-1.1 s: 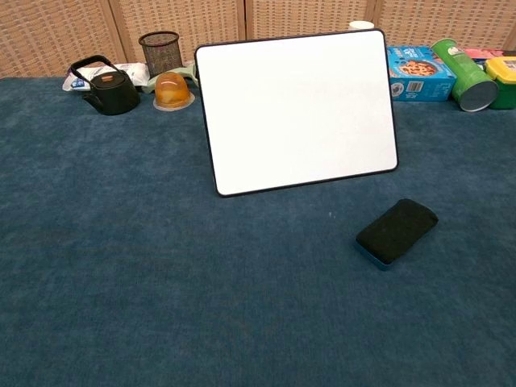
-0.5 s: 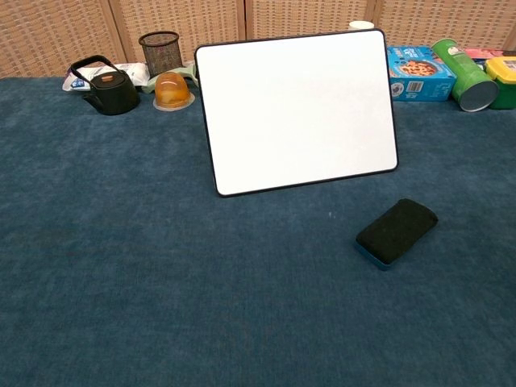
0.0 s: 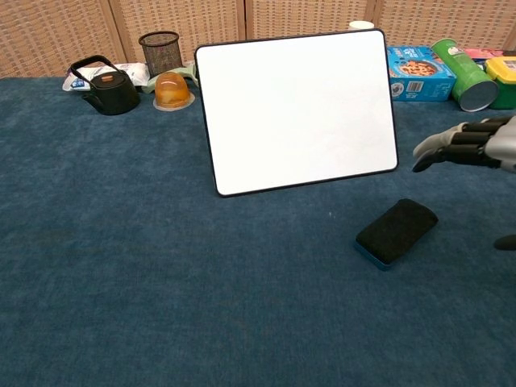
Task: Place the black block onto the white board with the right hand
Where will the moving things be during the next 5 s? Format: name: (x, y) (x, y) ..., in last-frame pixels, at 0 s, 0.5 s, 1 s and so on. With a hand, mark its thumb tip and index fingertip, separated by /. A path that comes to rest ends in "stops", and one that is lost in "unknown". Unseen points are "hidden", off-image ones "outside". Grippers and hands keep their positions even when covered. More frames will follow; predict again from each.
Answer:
black eraser block with blue base: (397, 233) (397, 233) (399, 235) (404, 232) (398, 181) (367, 96) (321, 69) (330, 85) (322, 95) (317, 102) (333, 135)
five-fingered robot hand: (495, 244)/(414, 170) (451, 256)/(379, 201) (429, 260)/(372, 218) (418, 255)/(384, 223) (404, 207)/(383, 166) (365, 122)/(356, 78) (317, 93)/(312, 50) (323, 106)/(321, 67) (315, 116)/(308, 71) (310, 124)/(297, 69) (312, 126)/(290, 38)

